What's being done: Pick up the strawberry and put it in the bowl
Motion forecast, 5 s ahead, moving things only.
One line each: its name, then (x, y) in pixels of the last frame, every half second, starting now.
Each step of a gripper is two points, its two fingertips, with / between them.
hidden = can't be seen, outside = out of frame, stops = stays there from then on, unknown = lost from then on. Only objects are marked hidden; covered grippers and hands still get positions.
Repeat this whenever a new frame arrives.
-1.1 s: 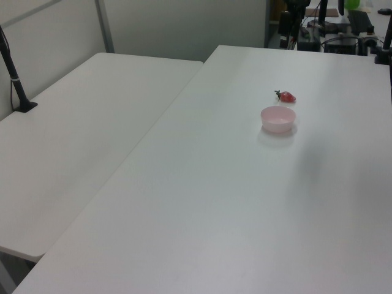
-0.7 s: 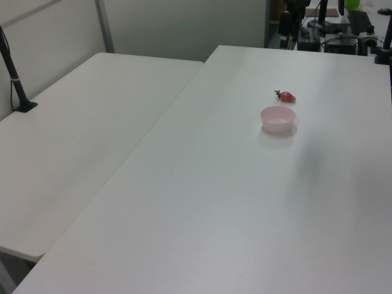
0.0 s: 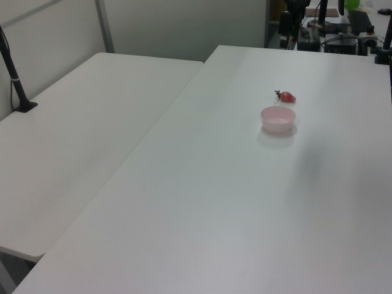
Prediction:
red strawberry: (286, 97) (286, 97) (286, 97) (286, 97) (286, 97) (286, 97) (282, 93) (279, 94) (277, 106) (276, 120) (277, 121)
gripper: (294, 37)/(284, 47) (296, 36)/(292, 47) (300, 51)/(295, 64) (293, 80)/(286, 92) (293, 90)/(287, 101) (290, 94)/(285, 101) (286, 94)/(282, 100) (281, 88)/(278, 93) (279, 105)/(276, 111) (279, 108)/(274, 118) (284, 62)/(273, 74)

